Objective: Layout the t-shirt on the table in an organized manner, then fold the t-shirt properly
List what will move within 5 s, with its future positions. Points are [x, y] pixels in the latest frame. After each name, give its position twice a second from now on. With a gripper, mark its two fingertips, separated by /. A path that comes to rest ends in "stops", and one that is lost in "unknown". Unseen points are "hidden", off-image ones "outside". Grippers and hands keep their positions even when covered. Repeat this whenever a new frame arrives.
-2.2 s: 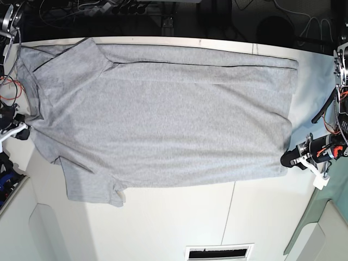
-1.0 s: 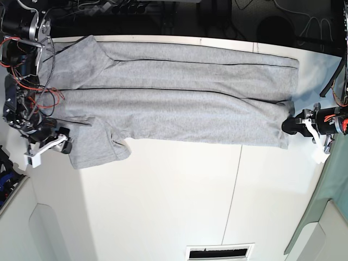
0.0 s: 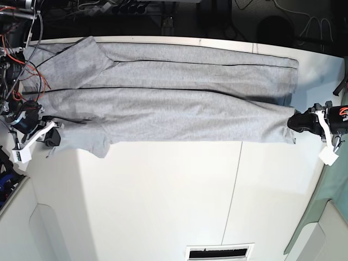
grey t-shirt: [153, 93] [150, 78] [150, 77] [152, 76] [152, 76] [152, 76] [151, 74] [161, 79] [158, 82] [143, 80] [129, 78]
robot's left gripper: [288, 122]/[287, 121] [292, 99]/[291, 98] [293, 83]/[289, 81] [308, 105]/[302, 102] [296, 89]/[285, 85] [291, 87]/[280, 84] [281, 81]/[276, 80] [297, 104]/[296, 104] [281, 123]/[280, 121] [203, 97]/[201, 96] [163, 87]/[151, 74]
robot's right gripper: [59, 146]/[58, 146] [33, 126]/[33, 126] [42, 85]/[41, 85] [41, 92]/[34, 91] [55, 88]/[55, 88] [62, 84]/[62, 84] [62, 84]/[62, 84] [63, 87]/[63, 87] [60, 102]/[60, 102] [43, 110]/[43, 110] [21, 103]/[9, 98]

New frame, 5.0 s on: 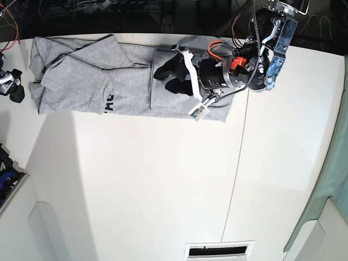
grey t-shirt: [129, 78] [130, 78] [130, 78] [117, 81] [114, 89] [133, 87] [144, 82] [145, 82] [146, 83] [152, 88] [160, 93]
robot's left gripper: [163, 87]/[151, 74] [155, 100]/[142, 87] [179, 116]/[165, 107] [188, 120]/[175, 110] [211, 81]/[198, 75] [200, 79]/[188, 74] [228, 93]/[223, 90] [152, 49]/[151, 48] [173, 71]/[173, 71] [177, 118]/[177, 117] [176, 142]/[176, 142]
robot's right gripper: [21, 103]/[9, 98] [53, 87]/[41, 82] [64, 88]/[52, 84] [50, 86]/[49, 85] [33, 121]/[32, 121] [166, 101]/[154, 107] [163, 124]/[145, 133] [113, 169]/[113, 169] [128, 127]/[128, 127] [125, 95]/[125, 95] [131, 104]/[131, 104]

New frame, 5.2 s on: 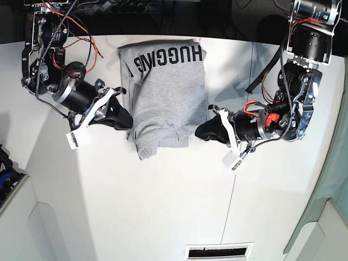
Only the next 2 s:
robot's left gripper: [192, 130]/[191, 129] [177, 79]/[176, 79] [196, 92]/[196, 92] [251, 19]/[250, 19] outside
robot's right gripper: [135, 128]/[135, 128] [156, 104]/[156, 105] [157, 116]/[157, 116] [111, 21]/[111, 21] outside

